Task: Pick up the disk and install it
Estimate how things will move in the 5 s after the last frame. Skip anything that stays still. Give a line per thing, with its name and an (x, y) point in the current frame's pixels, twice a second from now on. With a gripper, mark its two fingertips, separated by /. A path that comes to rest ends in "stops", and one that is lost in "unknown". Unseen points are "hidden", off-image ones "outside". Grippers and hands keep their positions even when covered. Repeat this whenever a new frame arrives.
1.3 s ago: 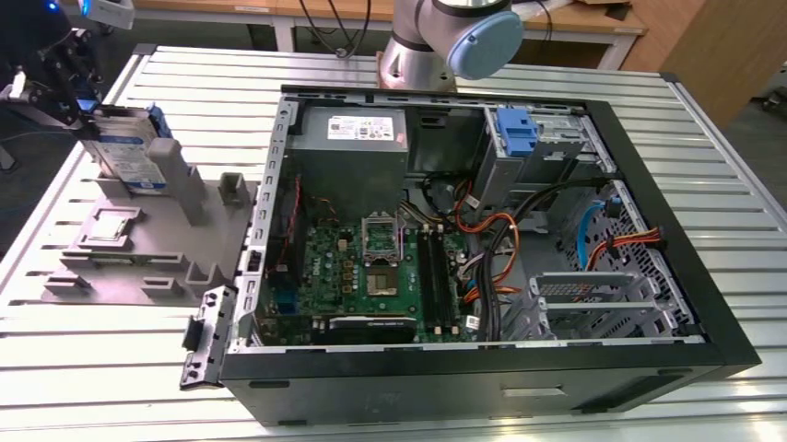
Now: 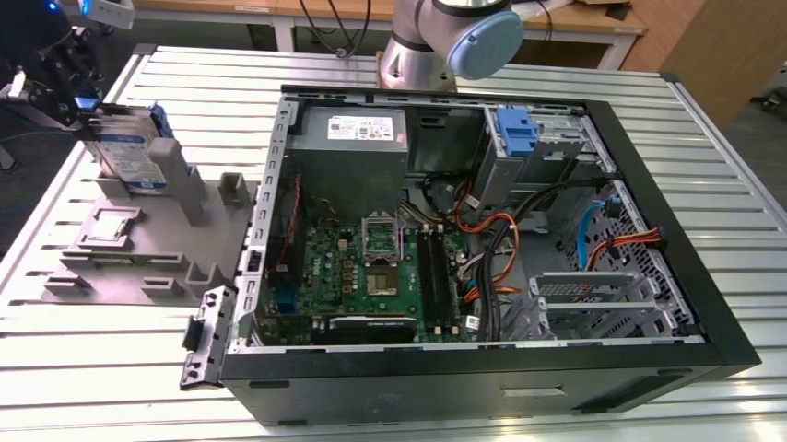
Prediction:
hard drive in blue caddy: (134, 151) (134, 151) (134, 151) (134, 151) (132, 149) (131, 146) (129, 144) (128, 142) (127, 139) (125, 136) (124, 133)
gripper: (102, 124)/(90, 144) (102, 125)/(90, 143) (101, 127)/(92, 142) (101, 127)/(92, 141) (99, 124)/(89, 139) (96, 122)/(86, 137) (95, 120)/(84, 135) (94, 119)/(83, 134) (92, 116)/(82, 131) (89, 112)/(79, 127) (87, 108)/(76, 123)

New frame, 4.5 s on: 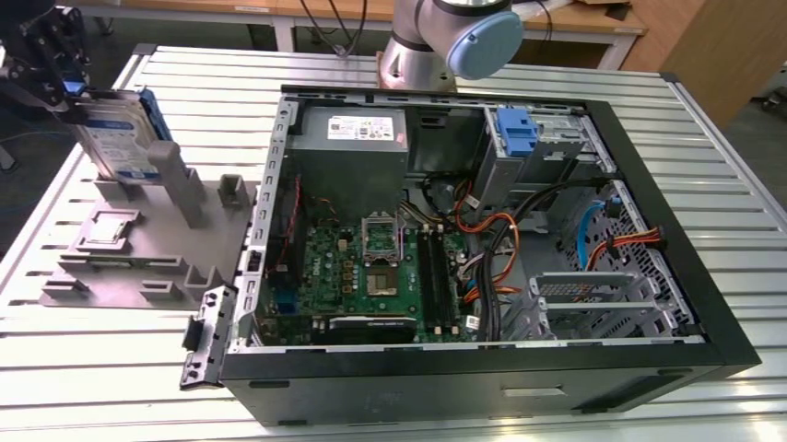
hard drive in blue caddy: (125, 136) (124, 133) (122, 131) (122, 130) (122, 130) (121, 129) (119, 126) stops
gripper: (89, 112)/(79, 127) (87, 108)/(76, 123) (85, 105)/(74, 119) (84, 104)/(74, 119) (84, 104)/(73, 119) (83, 102)/(72, 117) (82, 100)/(71, 115) stops

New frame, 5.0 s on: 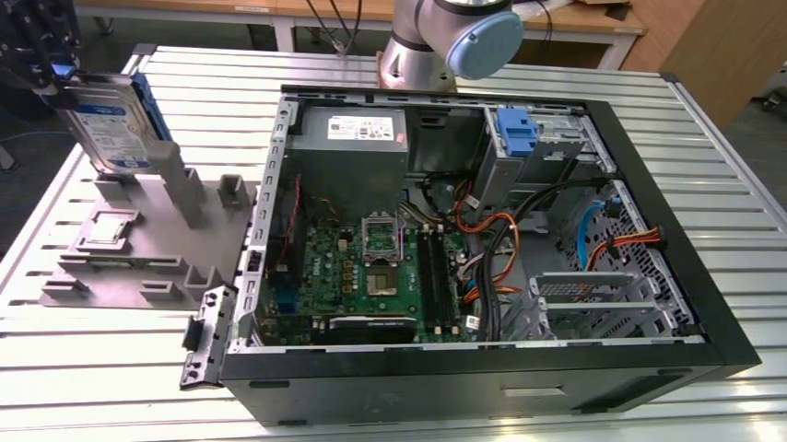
hard drive in blue caddy: (117, 123) (116, 122) (116, 121) (115, 120) (114, 120) (114, 119) (114, 118) (113, 117) (111, 116) (108, 110) (106, 108)
gripper: (80, 97)/(68, 112) (79, 96)/(68, 111) (79, 96)/(67, 110) (78, 95)/(67, 109) (78, 94)/(67, 109) (77, 93)/(66, 108) (77, 93)/(66, 107) (77, 92)/(65, 107) (76, 91)/(64, 105) (73, 87)/(61, 101) (69, 81)/(57, 95)

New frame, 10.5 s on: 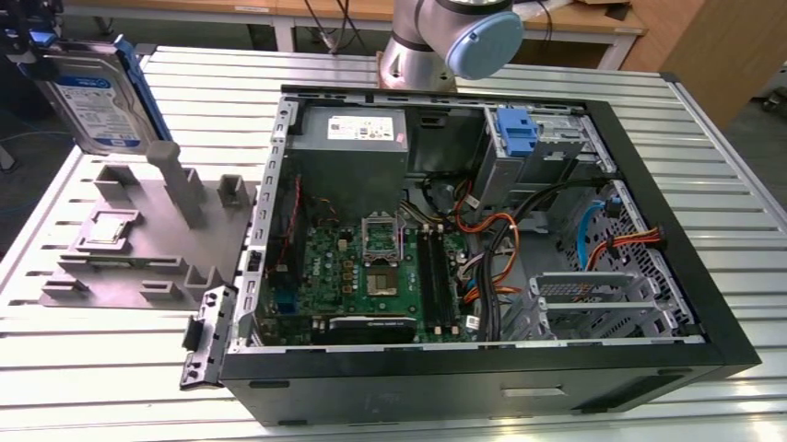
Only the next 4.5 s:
hard drive in blue caddy: (100, 97) (99, 96) (98, 96) (98, 95) (97, 95) (96, 93) (95, 91) (94, 88) (92, 85) (90, 82)
gripper: (62, 69)/(49, 83) (61, 68)/(49, 83) (61, 67)/(48, 82) (60, 66)/(48, 81) (60, 65)/(47, 80) (59, 65)/(46, 79) (58, 62)/(45, 77) (58, 62)/(45, 77) (56, 59)/(42, 73) (51, 52)/(38, 67)

